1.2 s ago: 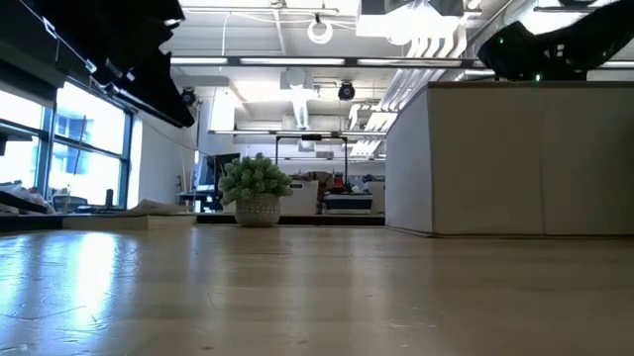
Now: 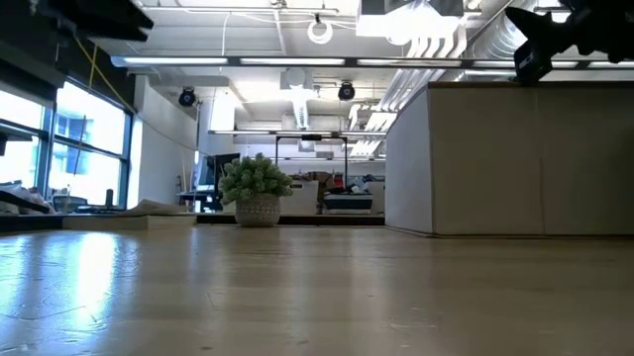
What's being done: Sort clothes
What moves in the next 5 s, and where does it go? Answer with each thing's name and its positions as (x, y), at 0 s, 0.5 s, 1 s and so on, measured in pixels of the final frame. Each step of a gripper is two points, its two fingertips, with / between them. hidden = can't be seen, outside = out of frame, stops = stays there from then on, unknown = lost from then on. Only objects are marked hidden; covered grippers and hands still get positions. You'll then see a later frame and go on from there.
left gripper: (147, 39)/(153, 25) (140, 74)/(141, 64) (153, 83)/(152, 76) (172, 101)/(171, 96) (173, 105)/(172, 100) (173, 105)/(172, 100) (171, 95)/(170, 89) (171, 96)/(170, 91) (171, 96)/(170, 91) (168, 92)/(167, 85) (143, 81)/(141, 74)
right gripper: (505, 10)/(550, 0) (511, 11)/(550, 0) (512, 18)/(545, 0) (503, 41)/(531, 15) (492, 136)/(502, 118) (502, 144)/(511, 120) (506, 78)/(522, 47) (497, 88)/(513, 65) stops

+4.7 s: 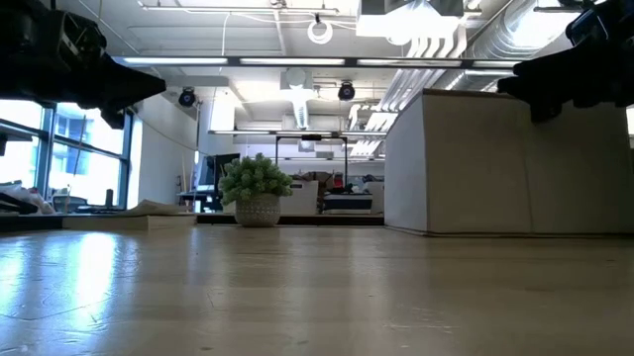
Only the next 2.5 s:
left gripper: (165, 89)/(164, 81) (129, 76)/(126, 69) (144, 68)/(142, 62) stops

